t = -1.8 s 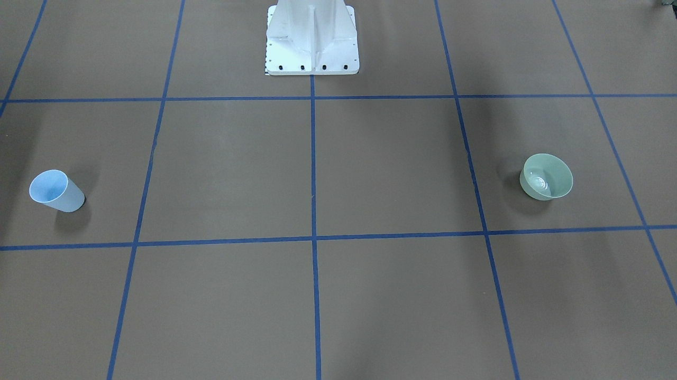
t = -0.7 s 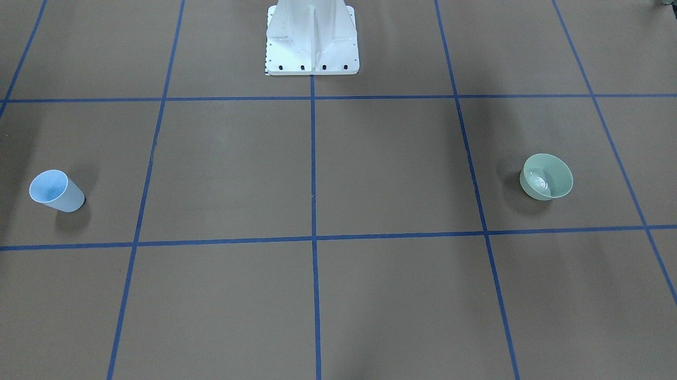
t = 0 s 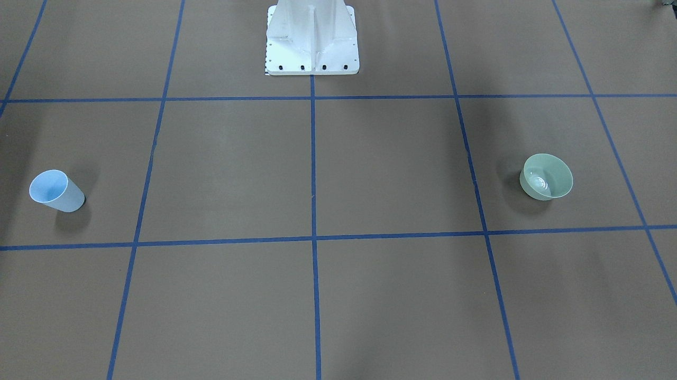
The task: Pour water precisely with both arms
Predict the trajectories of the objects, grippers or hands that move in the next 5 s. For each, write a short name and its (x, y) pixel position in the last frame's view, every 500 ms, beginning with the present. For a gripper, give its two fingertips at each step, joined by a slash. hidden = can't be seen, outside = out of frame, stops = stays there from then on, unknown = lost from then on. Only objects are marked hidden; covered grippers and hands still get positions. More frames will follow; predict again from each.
pale green bowl: (546, 176) (546, 176) (546, 176) (546, 176) (546, 176) (546, 176) (546, 177) (544, 178) (543, 180) (535, 184) (516, 193)
robot's left gripper: outside outside outside outside/(650, 159) (648, 184)/(612, 176) (613, 188)/(580, 182) (598, 187)/(567, 181) (584, 186)/(561, 182) (569, 186)/(562, 184) (560, 184)/(559, 183) (540, 195)/(539, 195)

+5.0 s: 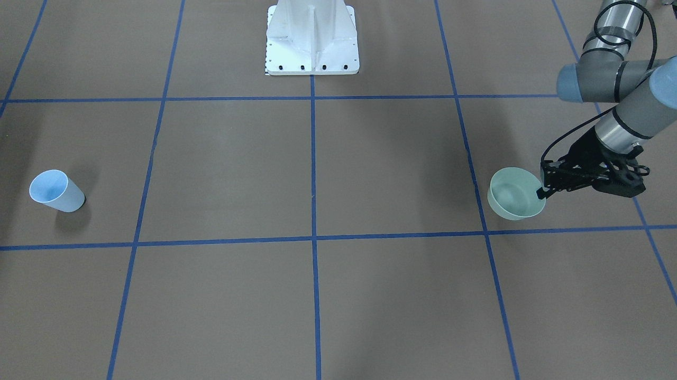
pale green bowl: (516, 193) (455, 194) (394, 196) (351, 197) (327, 198) (310, 198) stops
robot's left gripper: (540, 195)/(539, 195) (481, 208)/(480, 207) (420, 199)/(419, 199) (361, 196)/(360, 196) (334, 194)/(333, 194) (350, 192)/(316, 191) (383, 164)/(341, 163) (460, 142)/(414, 137) (558, 156)/(509, 145) (603, 161)/(553, 149) (667, 175)/(616, 159)
robot's right gripper: outside outside outside outside outside outside outside outside outside (25, 170)/outside (75, 171)/(40, 145)

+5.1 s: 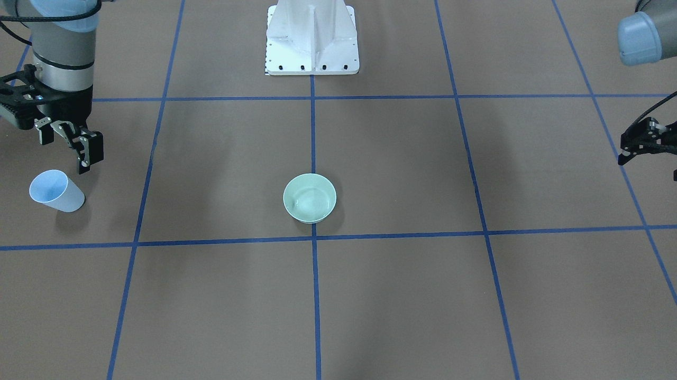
light blue cup: (57, 191) (57, 191) (57, 191) (57, 191) (53, 191) (47, 192) (35, 195) (32, 203) (59, 212) (96, 214) (145, 202)
robot's left gripper: (672, 177)/(622, 162) (671, 178)/(621, 163) (668, 177)/(619, 162) (664, 176)/(616, 160) (664, 176)/(616, 160) (664, 176)/(616, 160) (664, 175)/(616, 160) (664, 175)/(616, 160) (660, 171)/(613, 156) stops
robot's right gripper: (79, 172)/(46, 144) (89, 188)/(64, 157) (89, 199)/(67, 169) (79, 204)/(60, 174) (62, 210)/(46, 178) (52, 213)/(36, 182) (35, 216)/(23, 191) (26, 222)/(11, 197) (58, 237)/(34, 216) (112, 239)/(82, 229) (171, 216)/(136, 218)

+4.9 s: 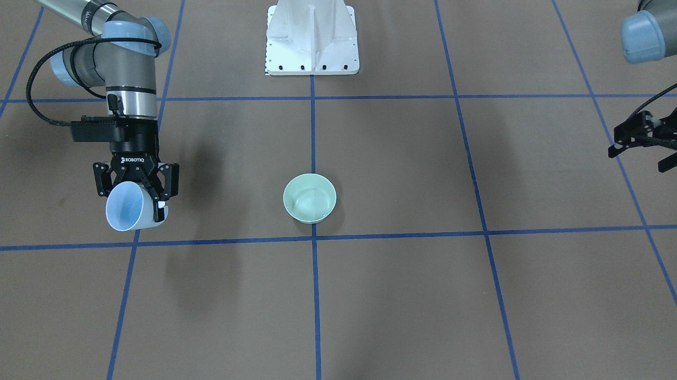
light blue cup: (133, 207) (176, 188) (219, 170) (256, 156) (272, 159) (279, 162) (286, 165) (290, 167) (292, 167) stops
robot's right gripper: (155, 224)/(120, 223) (218, 183)/(187, 197) (250, 159)/(224, 179) (276, 160)/(251, 178) (287, 163)/(261, 179) (290, 166)/(264, 181) (294, 166)/(269, 180) (299, 169)/(275, 183) (298, 167)/(275, 181) stops

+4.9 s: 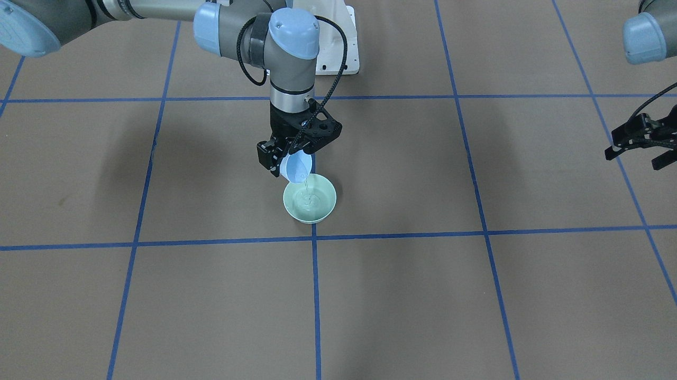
light blue cup: (296, 165) (298, 165) (300, 165) (303, 168) (307, 172) (299, 180) (254, 200) (179, 212) (115, 215) (63, 209) (28, 204)
robot's right gripper: (298, 164)/(276, 178) (300, 163)/(277, 177) (302, 164)/(280, 178) (315, 168)/(289, 181) (333, 175)/(302, 183) (326, 194)/(292, 196) (273, 224)/(240, 219) (195, 243)/(167, 232) (109, 238)/(83, 224) (45, 227)/(20, 210) (36, 225)/(12, 207)

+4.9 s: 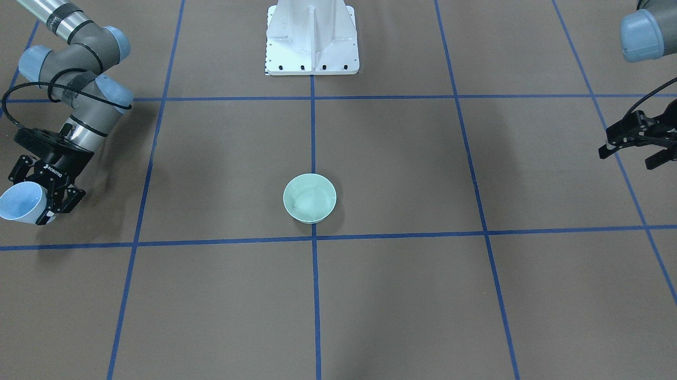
light blue cup: (25, 204) (33, 204) (41, 204) (49, 205) stops
robot's left gripper: (645, 166)/(602, 155) (645, 167)/(602, 156) (645, 167)/(601, 156) (645, 167)/(601, 156) (645, 167)/(601, 156) (644, 169)/(600, 157) (643, 167)/(599, 157) (601, 165)/(557, 159) (515, 165)/(471, 163) (429, 153)/(386, 154) (387, 156)/(346, 158)
robot's right gripper: (34, 225)/(9, 207) (46, 226)/(18, 206) (52, 225)/(20, 202) (72, 215)/(42, 195) (82, 205)/(52, 187) (108, 190)/(77, 175) (126, 185)/(90, 171) (79, 213)/(35, 197) outside outside outside

